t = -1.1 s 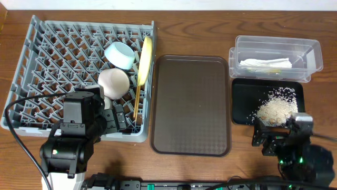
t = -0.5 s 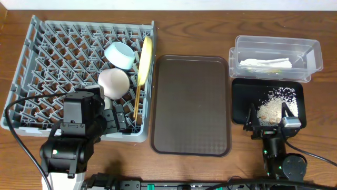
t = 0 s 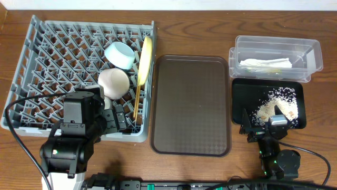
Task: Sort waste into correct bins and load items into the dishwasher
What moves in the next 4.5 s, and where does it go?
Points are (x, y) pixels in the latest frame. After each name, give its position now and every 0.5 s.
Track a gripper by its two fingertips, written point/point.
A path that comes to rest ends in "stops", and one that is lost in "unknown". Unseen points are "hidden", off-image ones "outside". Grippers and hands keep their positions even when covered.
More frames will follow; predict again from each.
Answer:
robot's left gripper: (95, 113)/(124, 109) (95, 113)/(124, 109) (95, 113)/(124, 109) (89, 109)/(119, 105) (95, 112)/(122, 109) (89, 106)/(116, 103) (92, 108)/(119, 106) stops

